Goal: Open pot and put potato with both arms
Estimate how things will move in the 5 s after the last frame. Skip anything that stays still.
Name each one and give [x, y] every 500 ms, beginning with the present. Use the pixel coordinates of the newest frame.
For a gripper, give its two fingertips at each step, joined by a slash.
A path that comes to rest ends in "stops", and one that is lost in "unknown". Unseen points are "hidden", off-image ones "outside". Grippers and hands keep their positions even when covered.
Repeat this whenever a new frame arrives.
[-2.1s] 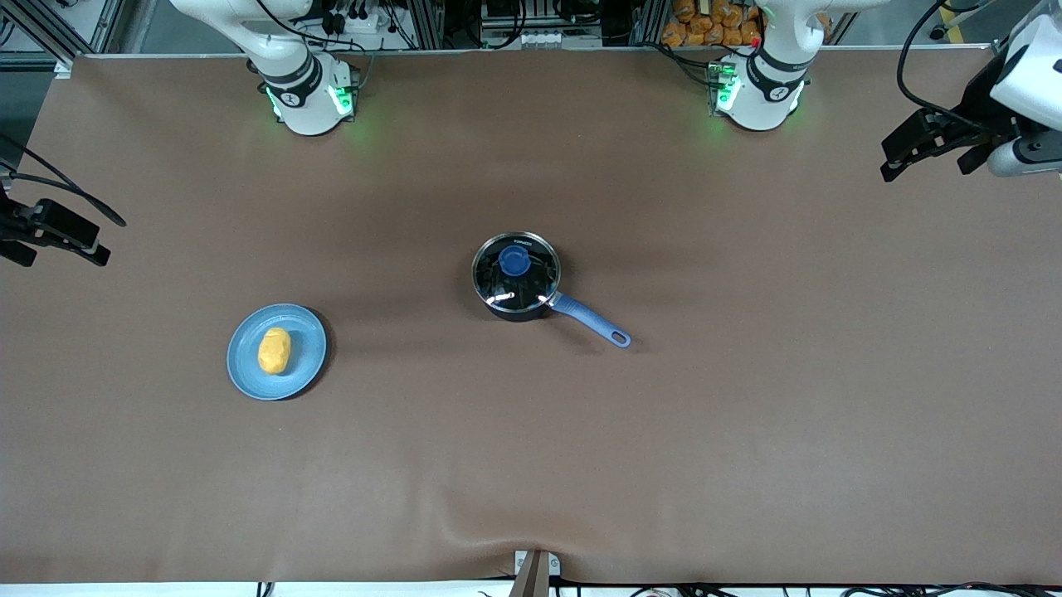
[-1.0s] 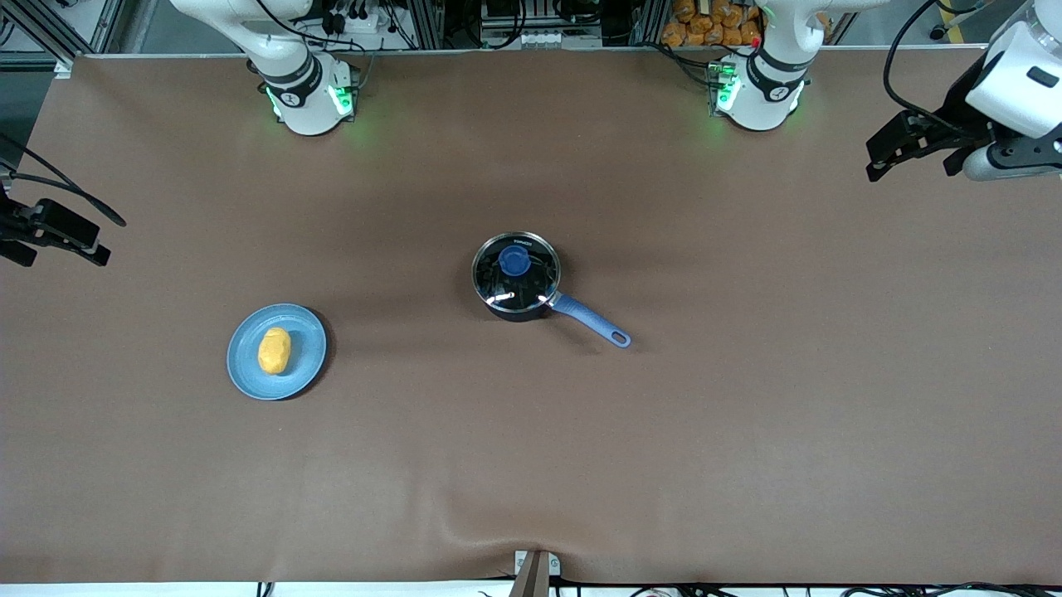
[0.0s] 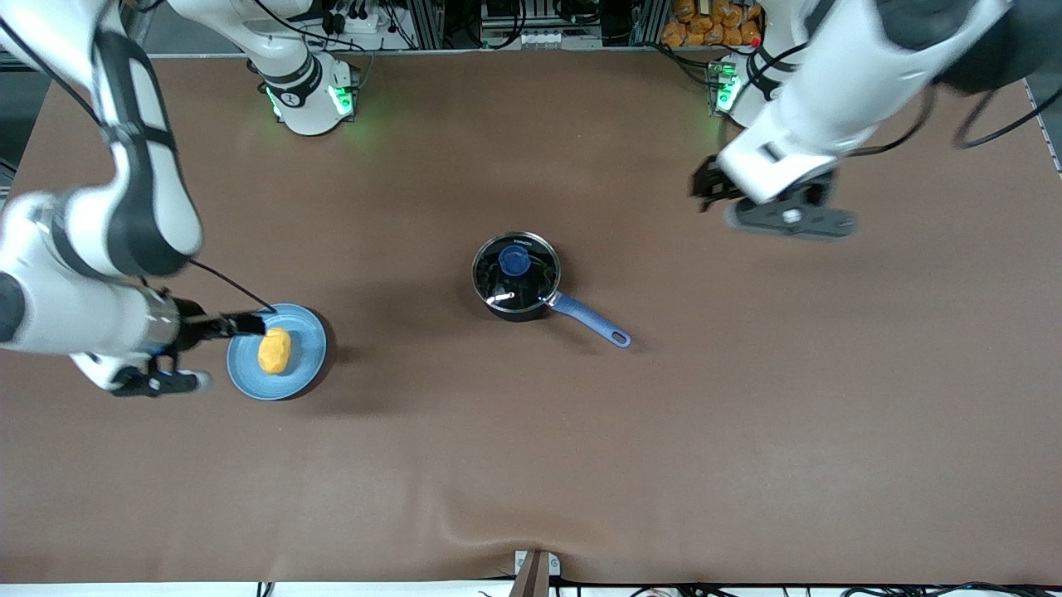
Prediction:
yellow potato: [274, 350] [274, 350] [274, 350] [274, 350] [274, 350] [278, 354] [287, 363] [321, 361] [359, 353] [412, 330] [473, 303]
glass lid with blue knob: [516, 272] [516, 272] [516, 272] [516, 272] [516, 272] [516, 272] [516, 272] [516, 272] [519, 274] [581, 293] [665, 318]
robot's left gripper: [703, 207]/[768, 215] [558, 223]/[614, 221] [500, 243]/[550, 237] [489, 257]/[537, 249] [493, 268]/[538, 261] [488, 264]/[534, 256] [488, 264]/[532, 253] [492, 267]/[532, 254] [500, 268]/[527, 258] [539, 280]/[570, 270] [653, 317]/[687, 310]
robot's right gripper: [211, 333]/[261, 329] [257, 351]/[301, 349] [249, 348]/[291, 347] [250, 348]/[291, 347] [256, 345]/[293, 344] [264, 346]/[288, 346] [263, 358]/[290, 356] [314, 355]/[341, 350] [347, 347]/[373, 342] [383, 334]/[409, 330] [467, 297]/[494, 294]

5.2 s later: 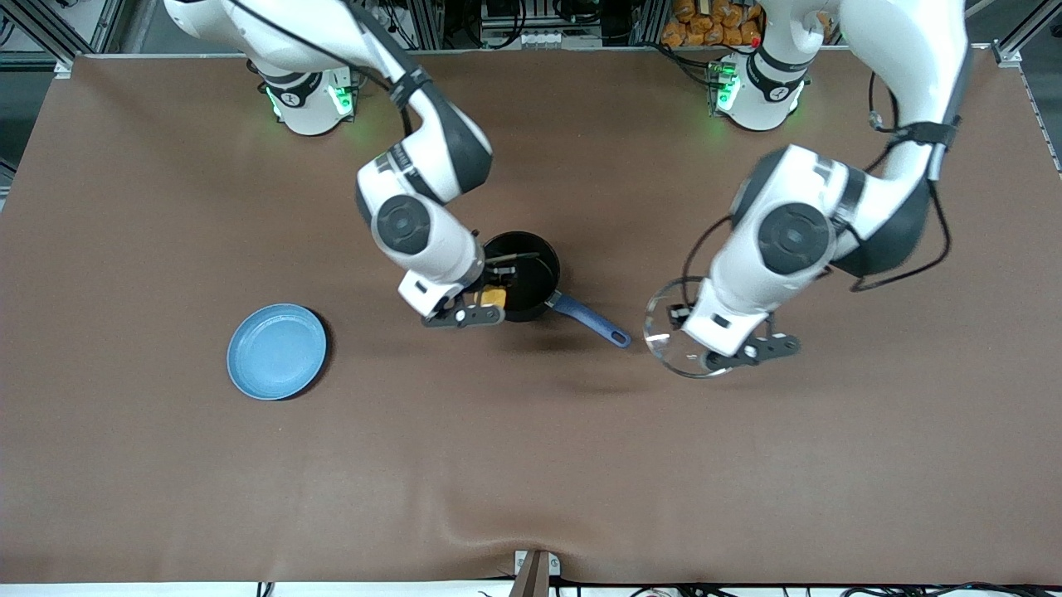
yellow potato: [493, 294] [514, 281] [522, 279] stops
glass lid with blue knob: [692, 327] [749, 346] [761, 352] stops
robot's left gripper: [685, 325]/[718, 319] [743, 347]/[775, 346] [753, 345]/[782, 347] [741, 343]/[768, 346] [752, 342]/[782, 346] [735, 343]/[783, 352] [763, 315]/[826, 320] [788, 295]/[857, 297] [830, 252]/[902, 252] [858, 208]/[932, 204] [874, 190]/[945, 181]
robot's right gripper: [478, 288]/[506, 285] [498, 273]/[525, 271] [506, 273]/[532, 272] [509, 274]/[534, 273] [510, 275]/[535, 275] [506, 276]/[538, 276] [505, 274]/[539, 275] [482, 263]/[528, 264] [348, 307]/[402, 313] [210, 335]/[270, 342] [144, 333]/[206, 341]

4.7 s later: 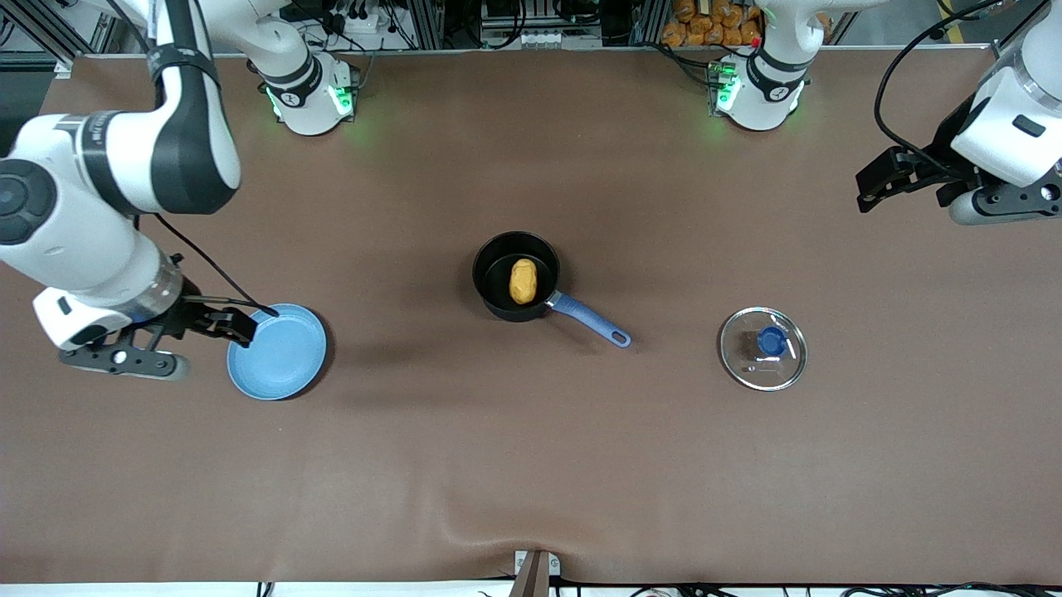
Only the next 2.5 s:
robot's left gripper: [863, 206]/[936, 200] [889, 184]/[960, 174] [891, 182]/[961, 173] stops
robot's right gripper: [182, 333]/[243, 341] [115, 328]/[176, 334] [45, 282]/[108, 286] [52, 266]/[118, 269] [56, 266]/[122, 269] [34, 265]/[103, 266]

